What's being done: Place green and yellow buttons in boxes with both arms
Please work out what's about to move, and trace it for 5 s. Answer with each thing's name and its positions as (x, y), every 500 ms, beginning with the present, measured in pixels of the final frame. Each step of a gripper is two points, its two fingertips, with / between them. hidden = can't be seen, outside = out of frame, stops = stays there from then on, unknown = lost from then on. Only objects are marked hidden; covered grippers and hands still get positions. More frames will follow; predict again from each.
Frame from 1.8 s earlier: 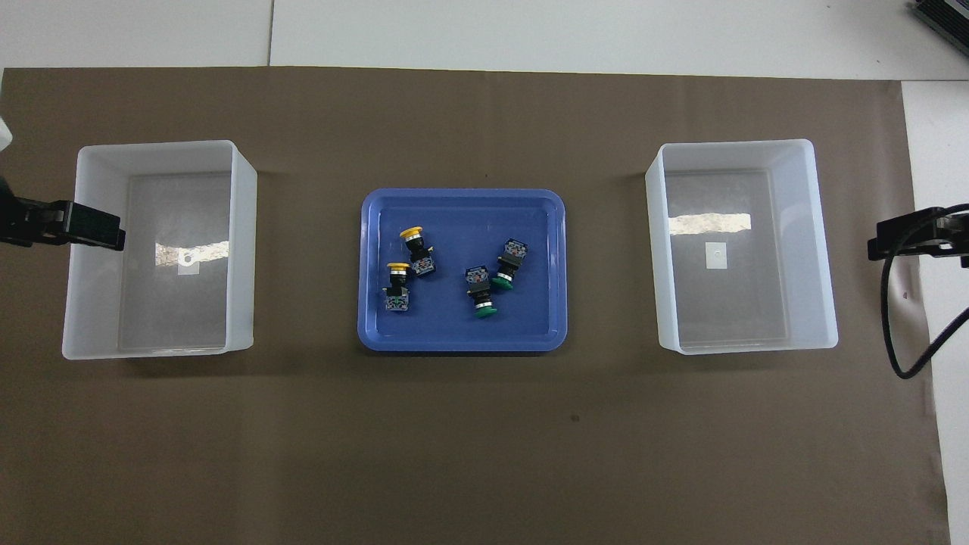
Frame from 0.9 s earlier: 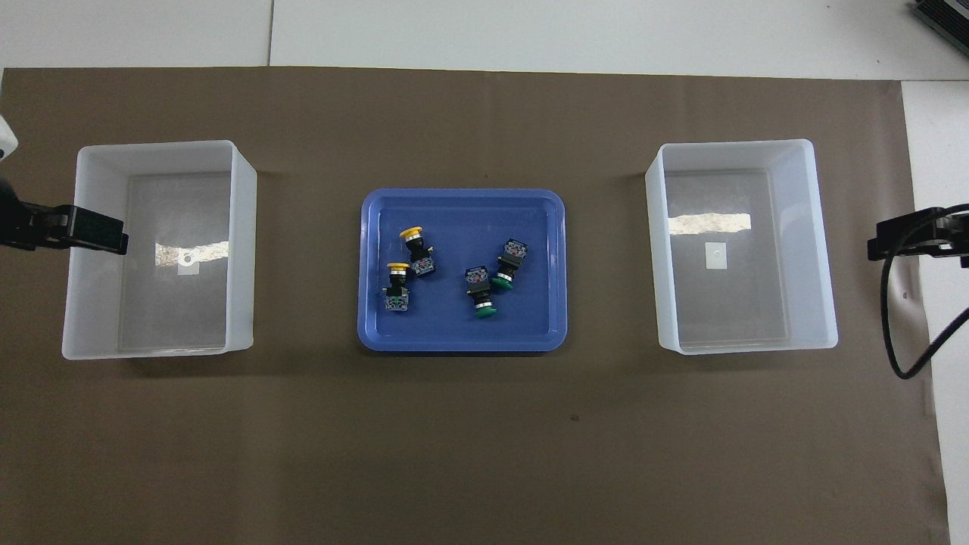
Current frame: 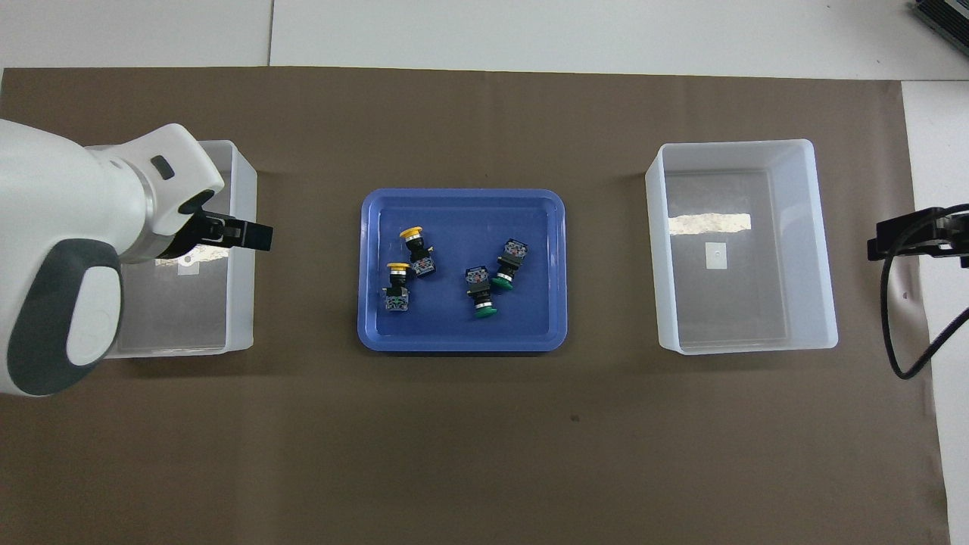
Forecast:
yellow button: (397, 286) (397, 286) hidden hidden hidden (230, 207) (153, 213) (159, 222) (173, 209) (184, 200) (186, 198)
green button: (510, 263) (510, 263) (510, 263) (510, 263) (510, 263) (510, 263) (510, 263) (513, 260) (528, 243) (598, 212) (712, 189)
robot's left gripper: (260, 236)/(190, 225) (370, 272)/(313, 261) (422, 292)/(370, 283) (416, 298)/(384, 292) (373, 267)/(348, 265) (253, 223)/(226, 225) (170, 228)/(142, 229) (175, 241)/(149, 240) (193, 231)/(169, 230) (195, 209)/(172, 210) (191, 188)/(134, 188)
robot's right gripper: (963, 256)/(875, 249) (964, 258)/(877, 252) (889, 235)/(808, 232) (717, 220)/(653, 211) (577, 239)/(521, 224) (539, 260)/(488, 244) (536, 267)/(487, 254) (530, 267)/(490, 257) (527, 260)/(504, 254) (593, 209)/(567, 200) (735, 179)/(708, 176)

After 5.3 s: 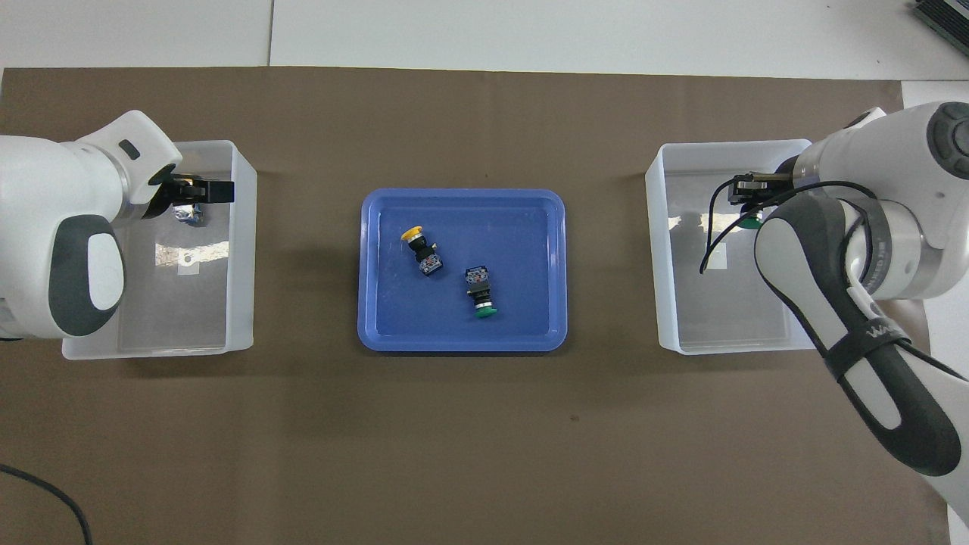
yellow button: (422, 251) (422, 251) hidden hidden (374, 229) (298, 209) (196, 191) (137, 196) (149, 223) (175, 242) (182, 248)
green button: (753, 203) (740, 217) (739, 222) (739, 223) hidden hidden (739, 223) (739, 223) (739, 223) (739, 223) hidden
green button: (480, 291) (480, 291) (480, 291) (480, 291) (480, 291) (480, 291) (480, 291) hidden hidden (530, 262) (631, 242)
robot's left gripper: (220, 187)/(159, 182) (379, 216)/(321, 225) (450, 244)/(400, 259) (449, 249)/(409, 261) (428, 241)/(405, 249) (322, 211)/(294, 218) (201, 190)/(170, 194) (152, 207)/(124, 207) (162, 235)/(136, 232) (187, 252)/(163, 249) (198, 256)/(169, 252)
robot's right gripper: (761, 198)/(735, 196) (751, 212)/(726, 210) (754, 215)/(727, 214) (771, 207)/(717, 205) (764, 201)/(705, 200) (634, 214)/(574, 216) (530, 246)/(475, 254) (504, 271)/(453, 283) (489, 276)/(467, 281) (533, 246)/(507, 248) (696, 203)/(669, 202)

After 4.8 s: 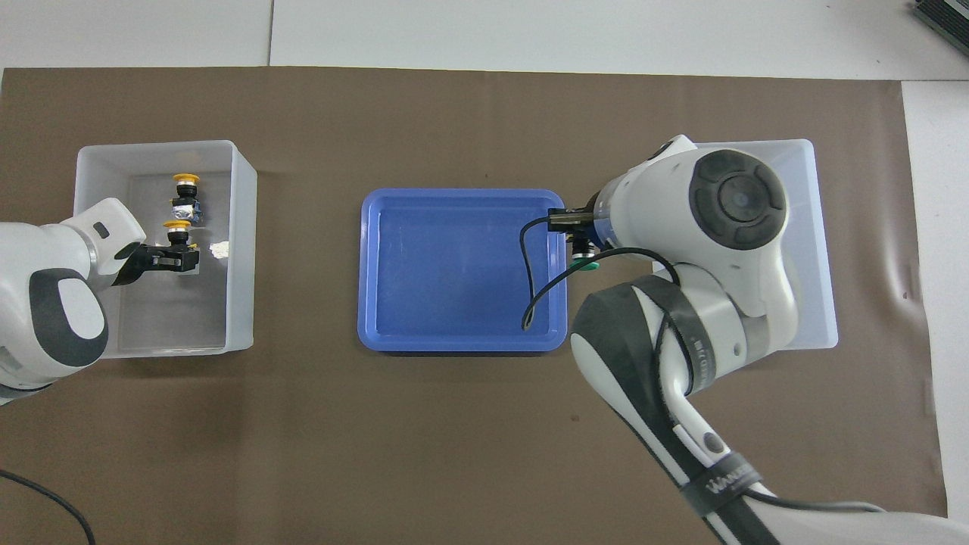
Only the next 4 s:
green button: (584, 244) (724, 238) (728, 256) (713, 269) stops
robot's left gripper: (194, 256)/(171, 253) (200, 245)/(149, 238) (182, 221)/(128, 212) (205, 209)/(146, 199) (192, 225)/(124, 212) (141, 238)/(64, 224) (123, 233)/(43, 221) (121, 257)/(40, 245) (113, 258)/(32, 248)
robot's right gripper: (648, 208)/(622, 206) (747, 220)/(722, 220) (734, 250)/(711, 251) (747, 249)/(701, 251) (733, 230)/(677, 226) (783, 225)/(718, 221) (885, 244)/(806, 242) (960, 265)/(876, 266) (951, 267)/(866, 270)

